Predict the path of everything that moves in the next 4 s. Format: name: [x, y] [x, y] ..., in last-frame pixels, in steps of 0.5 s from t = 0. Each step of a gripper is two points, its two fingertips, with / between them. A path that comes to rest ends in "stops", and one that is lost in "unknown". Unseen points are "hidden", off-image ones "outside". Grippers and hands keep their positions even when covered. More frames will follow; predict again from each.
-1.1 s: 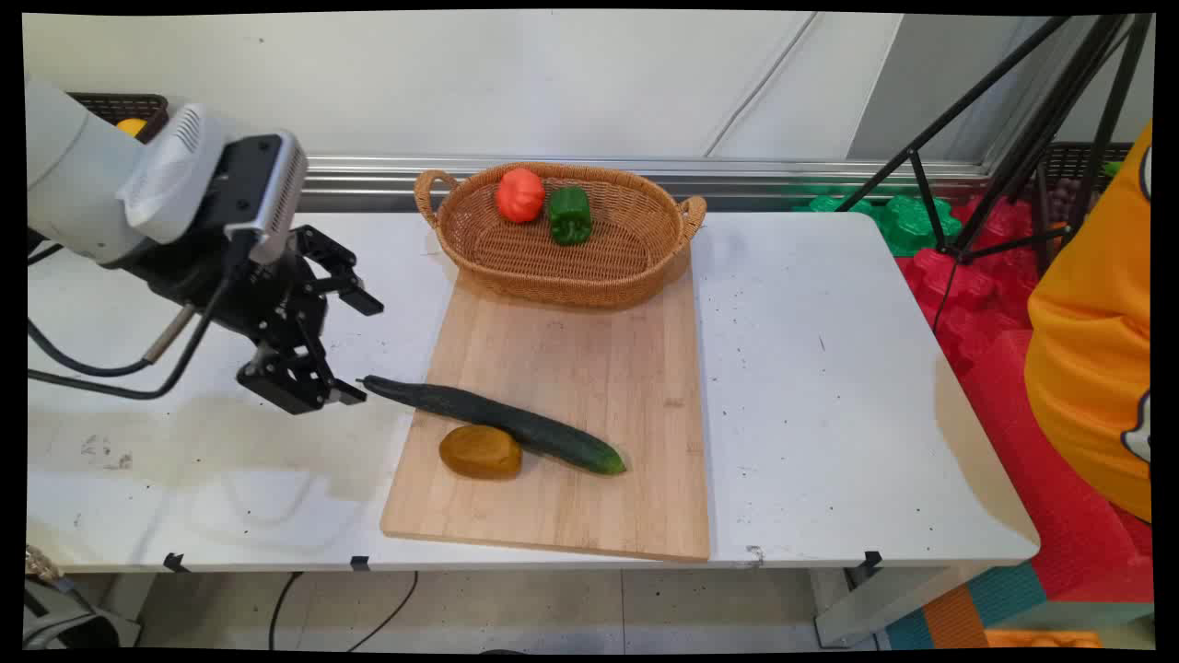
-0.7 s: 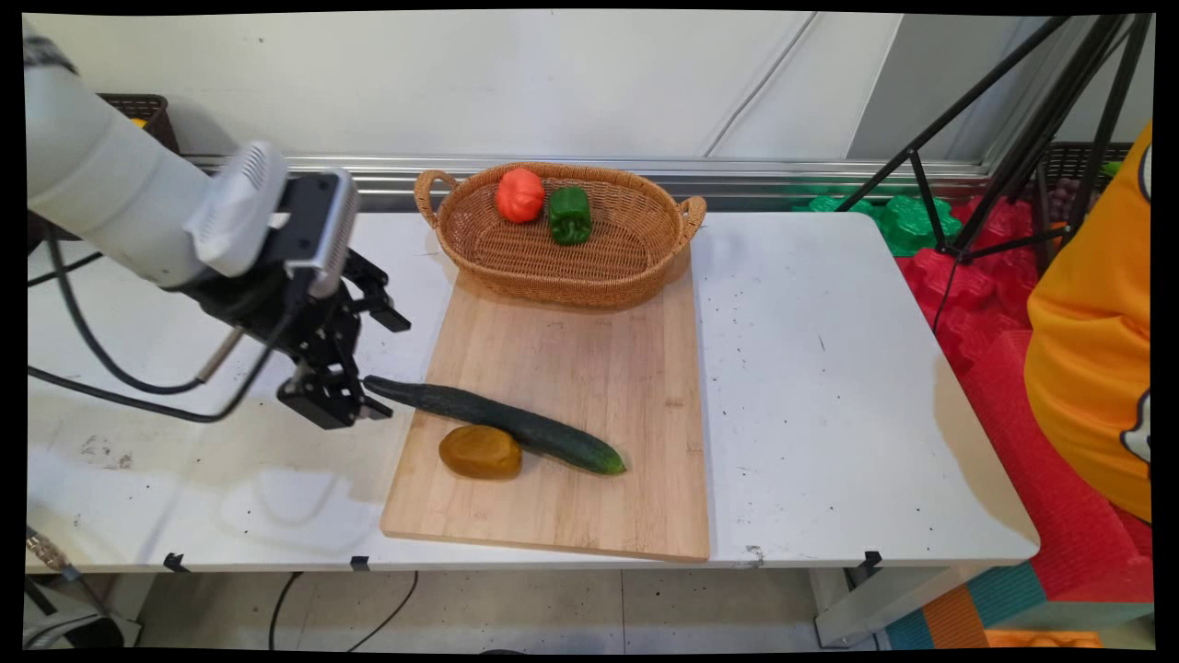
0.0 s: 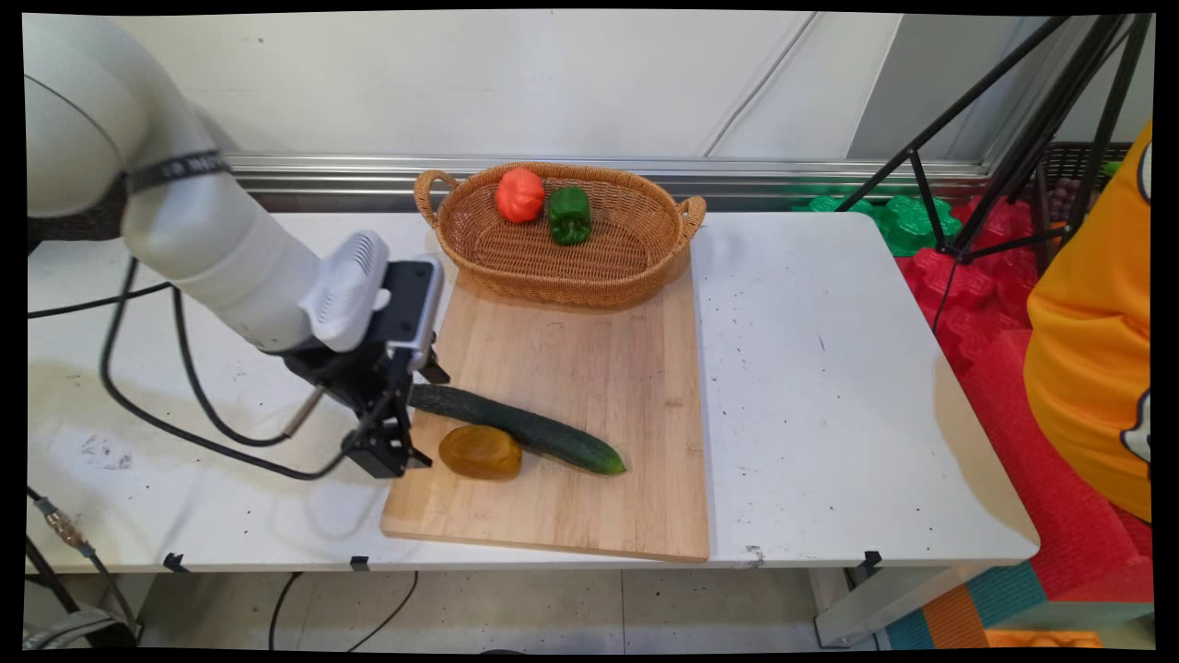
brown kiwi: [481, 451] [481, 451] [482, 455] [490, 442] [515, 352] [530, 244] [511, 203] [495, 191] [491, 204]
black robot gripper: [429, 464]/[448, 379] [464, 487]/[477, 404] [479, 489]/[489, 423] [494, 467]/[500, 418] [520, 380]/[522, 331] [537, 271]/[536, 224] [519, 222]/[518, 184] [505, 206]/[504, 173] [503, 218]/[501, 185]

